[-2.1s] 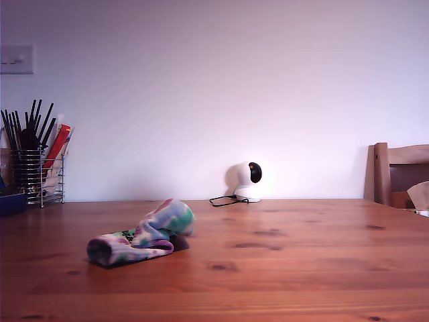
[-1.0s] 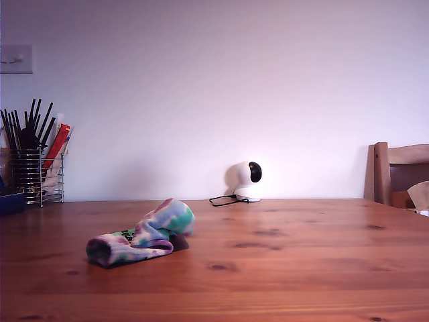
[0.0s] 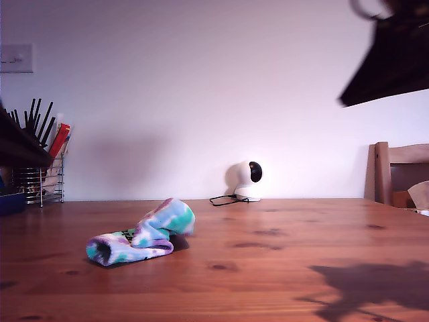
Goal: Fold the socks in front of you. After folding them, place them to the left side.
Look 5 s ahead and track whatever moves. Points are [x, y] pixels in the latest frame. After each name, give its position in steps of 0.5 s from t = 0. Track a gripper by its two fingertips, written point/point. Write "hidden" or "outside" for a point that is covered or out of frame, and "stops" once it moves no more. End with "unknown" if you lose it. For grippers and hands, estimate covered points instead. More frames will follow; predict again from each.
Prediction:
tie-dye sock: [145, 236] [145, 236] [147, 237] [150, 239] [153, 246] [151, 248] [151, 248] [151, 248] [153, 249] [157, 245] [161, 241]
robot's left gripper: [48, 160]/[48, 160] [79, 203]/[79, 203] [121, 223]/[121, 223] [123, 263]/[123, 263] [113, 287]/[113, 287] [106, 289]/[106, 289] [106, 290]/[106, 290] [107, 290]/[107, 290] [106, 291]/[106, 291] [103, 290]/[104, 290] [100, 291]/[100, 291]
robot's right gripper: [340, 102]/[341, 102] [278, 112]/[279, 112] [259, 120]/[260, 120] [232, 135]/[233, 135] [206, 172]/[206, 172] [181, 200]/[182, 200] [175, 194]/[184, 192] [164, 219]/[174, 216] [164, 240]/[170, 238] [202, 223]/[203, 222] [248, 217]/[249, 216]

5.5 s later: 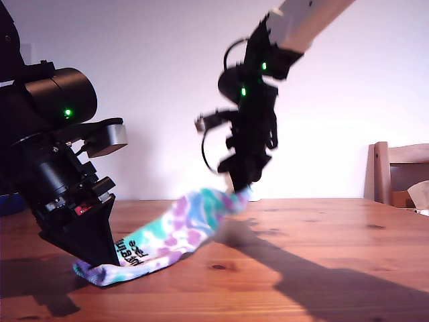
tie-dye sock: [166, 236] [166, 230] [163, 236] [160, 241] [148, 246] [149, 247] [149, 247] [148, 247] [140, 254] [126, 258] [110, 261]
robot's left gripper: [100, 291]/[100, 291] [100, 291]/[100, 291] [98, 291]/[98, 291] [78, 288]/[78, 289] [93, 274]/[93, 274] [130, 239]/[131, 239] [152, 207]/[152, 207] [164, 232]/[164, 232] [165, 261]/[165, 261] [128, 274]/[129, 274] [90, 283]/[90, 283]
robot's right gripper: [243, 199]/[248, 195] [243, 182]/[251, 177] [245, 181]/[252, 178] [239, 183]/[239, 183] [238, 183]/[238, 183] [237, 186]/[237, 186] [226, 191]/[227, 191] [220, 191]/[221, 191] [221, 192]/[222, 192] [224, 194]/[226, 195] [208, 235]/[219, 237]

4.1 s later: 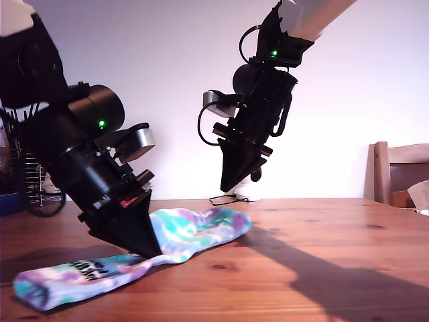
tie-dye sock: [139, 255] [123, 258] [107, 262] [103, 261] [104, 264] [124, 259] [149, 251] [168, 243] [171, 239] [169, 241] [167, 242]
robot's left gripper: [158, 265]/[158, 265] [121, 276]/[121, 276] [87, 284]/[87, 284] [86, 284]/[86, 284] [89, 278]/[89, 278] [119, 266]/[119, 266] [154, 238]/[154, 238] [157, 229]/[158, 229] [176, 195]/[176, 195] [185, 222]/[185, 222] [190, 240]/[190, 240]
robot's right gripper: [222, 192]/[223, 192] [223, 194]/[227, 195] [205, 234]/[217, 236] [198, 236]/[204, 237] [216, 239]/[216, 239] [240, 229]/[241, 229] [244, 225]/[245, 225] [270, 209]/[271, 209] [261, 207]/[261, 207] stops

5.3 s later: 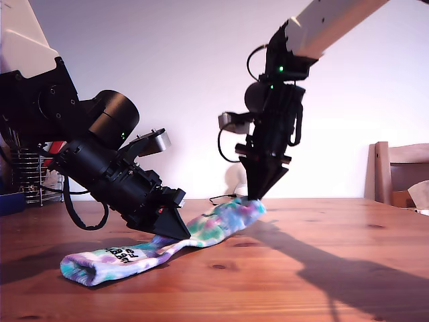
tie-dye sock: [166, 243] [172, 227] [168, 225] [168, 227] [168, 226] [169, 225] [173, 222] [177, 219] [186, 215] stops
robot's left gripper: [190, 239]/[191, 239] [192, 237]/[192, 237] [197, 233]/[197, 233] [193, 237]/[193, 237] [172, 227]/[172, 227] [155, 240]/[155, 240] [143, 260]/[143, 260] [161, 251]/[161, 251] [172, 248]/[172, 248] [180, 246]/[180, 246] [186, 245]/[186, 245]
robot's right gripper: [251, 207]/[252, 207] [218, 144]/[219, 145] [196, 145]/[197, 145] [200, 145]/[201, 146] [204, 146]/[205, 146] [204, 146]/[205, 146] [203, 146]/[204, 146] [203, 145]/[204, 146] [207, 146]/[208, 147] [198, 145]/[199, 145] [173, 143]/[174, 143]

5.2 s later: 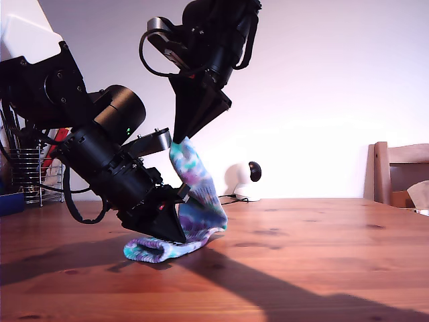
tie-dye sock: [185, 213] [182, 215] [179, 214] [176, 213] [172, 217] [165, 221] [160, 228] [161, 232] stops
robot's left gripper: [186, 245]/[186, 245] [181, 238]/[181, 238] [160, 223]/[160, 223] [107, 202]/[107, 202] [105, 199]/[105, 199] [109, 195]/[109, 195] [108, 196]/[108, 196] [105, 196]/[105, 196] [101, 194]/[101, 194] [110, 188]/[110, 188] [133, 185]/[133, 185]
robot's right gripper: [176, 143]/[177, 144] [176, 143]/[177, 144] [176, 143]/[177, 144] [159, 141]/[160, 141] [158, 160]/[159, 160] [135, 169]/[136, 170] [127, 188]/[129, 189] [124, 208]/[125, 209] [121, 208]/[129, 210] [123, 205]/[134, 209] [153, 196]/[157, 198]

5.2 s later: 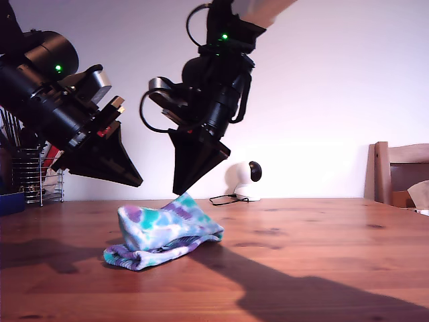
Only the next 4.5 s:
tie-dye sock: [162, 234] [162, 234] [162, 236] [162, 238] [164, 240] [163, 247] [163, 250] [165, 251] stops
robot's left gripper: [140, 184]/[140, 184] [157, 189]/[158, 189] [158, 224]/[158, 224] [156, 240]/[157, 240] [160, 240]/[160, 240] [161, 257]/[161, 257] [162, 259]/[162, 259] [170, 258]/[170, 258] [159, 265]/[159, 265] [164, 259]/[164, 259]
robot's right gripper: [171, 195]/[172, 195] [180, 192]/[180, 192] [193, 182]/[194, 182] [184, 189]/[185, 189] [184, 222]/[184, 222] [180, 224]/[181, 224] [166, 217]/[166, 218] [160, 231]/[161, 231] [172, 239]/[173, 239] [165, 234]/[165, 234]

